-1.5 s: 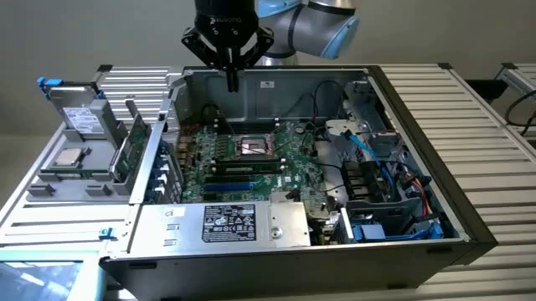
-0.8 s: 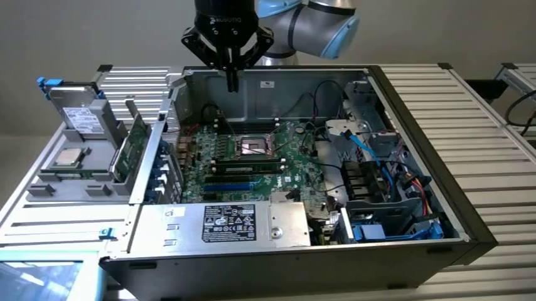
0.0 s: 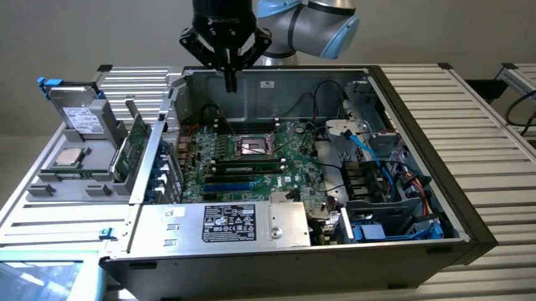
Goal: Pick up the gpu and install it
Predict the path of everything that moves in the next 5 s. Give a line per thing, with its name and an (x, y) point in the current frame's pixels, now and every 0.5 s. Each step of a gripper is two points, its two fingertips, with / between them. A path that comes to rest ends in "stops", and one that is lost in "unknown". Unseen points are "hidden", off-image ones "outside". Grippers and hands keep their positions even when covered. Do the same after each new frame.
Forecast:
gripper: (232, 88)/(231, 88) (225, 89)/(224, 89) (212, 89)/(211, 89) (198, 90)/(196, 90) (183, 91)/(182, 91) (169, 92)/(168, 92) (155, 94)/(154, 94) (142, 96)/(140, 96) (129, 98)/(128, 98) (116, 100)/(115, 100) (109, 102)/(108, 102)

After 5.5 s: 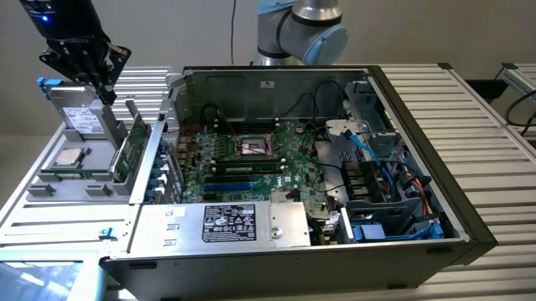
gripper: (111, 102)/(110, 102) (109, 102)/(108, 102) (109, 102)/(108, 102) (109, 102)/(108, 102) (112, 102)/(105, 102) (117, 102)/(100, 102) (110, 105)/(94, 105) (110, 109)/(94, 109) (112, 113)/(96, 113) (114, 117)/(99, 117) (116, 121)/(101, 121)

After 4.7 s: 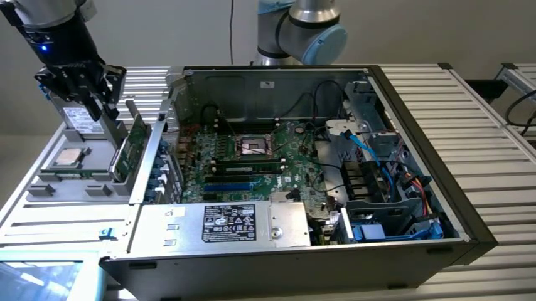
gripper: (115, 119)/(100, 119) (117, 123)/(101, 123) (118, 126)/(103, 126) (119, 129)/(104, 129) (123, 133)/(104, 133) (125, 137)/(106, 136) (128, 139)/(109, 139) (130, 141)/(112, 141) (131, 142)/(113, 142) (132, 146)/(114, 146) (134, 150)/(116, 150)

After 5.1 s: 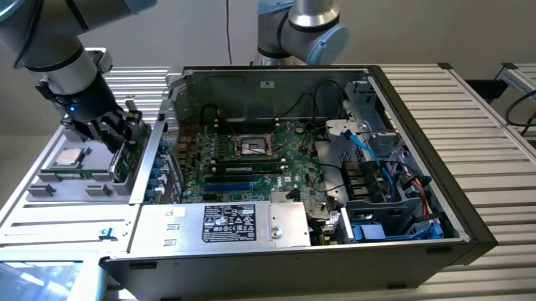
green graphics card: (130, 150) (130, 150) (130, 150) (130, 150) (130, 150) (130, 150) (129, 148) (126, 144) (123, 139) (121, 135) (118, 130)
gripper: (135, 150)/(116, 150) (136, 151)/(118, 152) (136, 151)/(118, 152) (137, 152)/(119, 153) (137, 153)/(119, 154) (137, 153)/(120, 154) (133, 154)/(124, 154) (133, 153)/(124, 154) (130, 148)/(121, 148) (126, 140)/(117, 140) (122, 132)/(113, 132)

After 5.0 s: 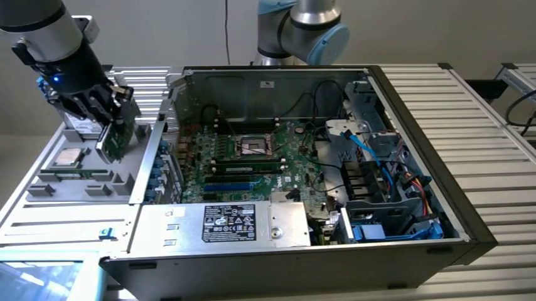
green graphics card: (118, 130) (113, 120) (108, 110) (106, 100) (106, 89) (107, 78) (110, 68) (121, 64) (133, 61) (145, 58) (159, 57)
gripper: (122, 132)/(113, 132) (118, 123)/(108, 123) (113, 113)/(102, 113) (108, 103)/(97, 103) (106, 91)/(95, 92) (106, 79)/(95, 80) (114, 67)/(102, 67) (124, 57)/(112, 57) (137, 54)/(124, 54) (151, 53)/(139, 53) (166, 53)/(154, 53)

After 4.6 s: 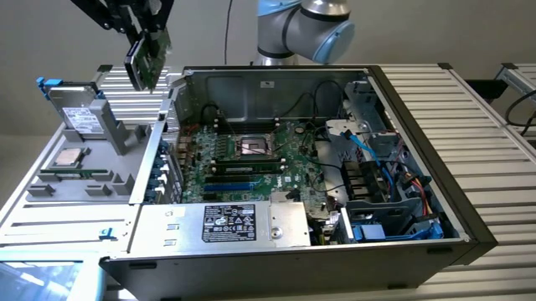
green graphics card: (147, 57) (162, 57) (177, 58) (191, 59) (204, 59) (218, 60) (231, 61) (245, 62) (258, 62) (271, 64) (285, 65)
gripper: (154, 53)/(141, 53) (169, 53)/(157, 53) (184, 52)/(172, 52) (199, 52)/(187, 52) (213, 54)/(201, 54) (226, 56)/(214, 56) (239, 59)/(227, 59) (252, 61)/(240, 61) (263, 62)/(251, 62) (276, 63)/(265, 63) (290, 66)/(279, 65)

